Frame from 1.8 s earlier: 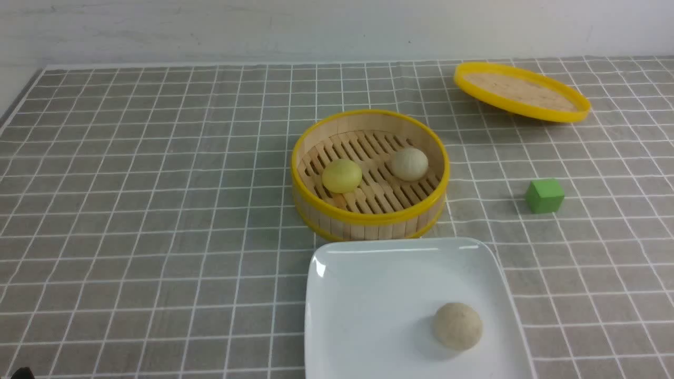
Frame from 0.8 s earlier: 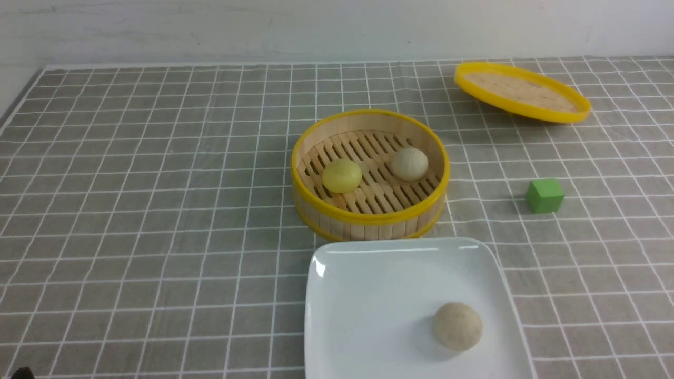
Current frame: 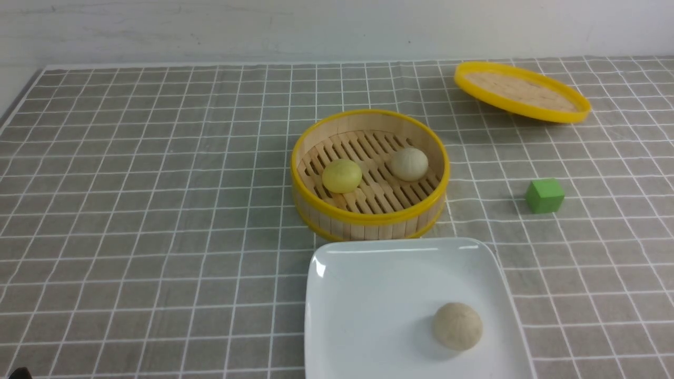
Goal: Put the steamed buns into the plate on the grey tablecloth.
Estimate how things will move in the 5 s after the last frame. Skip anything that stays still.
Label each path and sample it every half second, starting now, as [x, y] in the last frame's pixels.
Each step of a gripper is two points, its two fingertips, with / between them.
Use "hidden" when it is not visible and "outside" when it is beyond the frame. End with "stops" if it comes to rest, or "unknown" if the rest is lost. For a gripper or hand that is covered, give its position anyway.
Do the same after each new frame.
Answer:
white steamed bun: [409, 163] [409, 163] [409, 163] [409, 163] [412, 159] [429, 141] [447, 122] [452, 191] [436, 280] [425, 292] [423, 296]
robot's left gripper: outside [55, 347]/[48, 329] [11, 300]/[12, 299] outside outside [117, 377]/[122, 375] [116, 377]/[123, 375] [115, 377]/[124, 374] [114, 378]/[126, 374] [108, 315]/[138, 303] [127, 230]/[157, 219]
robot's right gripper: outside outside outside outside [490, 245]/[514, 244] [395, 148]/[422, 136] [411, 150]/[414, 149] [477, 170]/[480, 169] [421, 282]/[438, 274] [448, 247]/[464, 237] [569, 283]/[569, 283]

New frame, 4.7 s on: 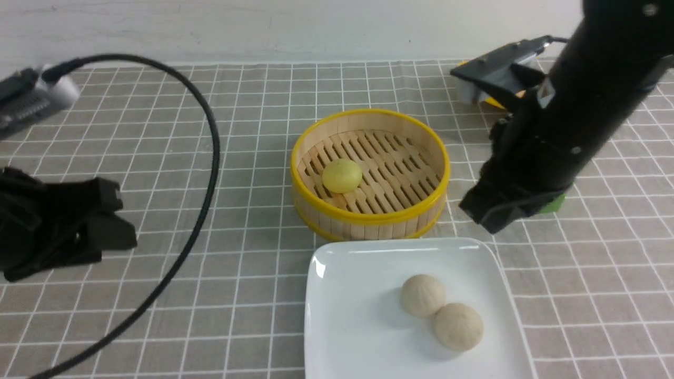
yellow steamed bun: [341, 176] [341, 176] [341, 176] [342, 177] [326, 134] [330, 269] [350, 330] [351, 337] stops
robot's left gripper: [101, 251]/[133, 239] [200, 194]/[229, 185] [317, 156]/[354, 156] [324, 176]/[357, 180] [325, 149]/[327, 150] [314, 275]/[316, 275] [342, 311]/[370, 324] [348, 300]/[389, 316] [355, 303]/[382, 313] [368, 307]/[368, 307] [367, 303]/[367, 303]
robot's right gripper: [487, 222]/[487, 222] [605, 315]/[605, 315] [614, 325]/[615, 325] [611, 324]/[611, 324] [609, 326]/[610, 325] [606, 325]/[608, 323] [630, 347]/[632, 344] outside outside outside outside

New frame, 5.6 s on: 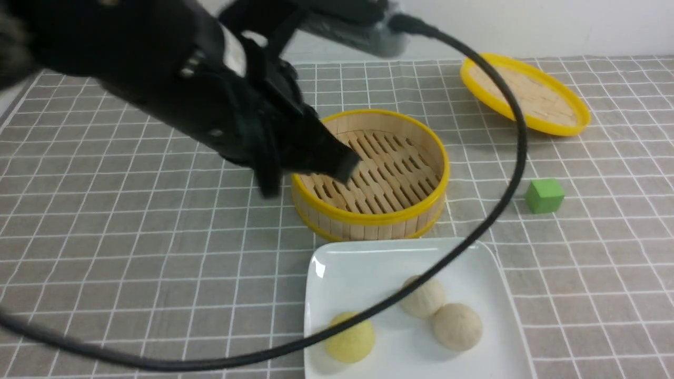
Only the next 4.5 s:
robot's left gripper: [311, 161]/[311, 161] [82, 199]/[82, 199] [148, 295]/[149, 295] [132, 317]/[134, 318] [69, 351]/[73, 352] outside outside stops

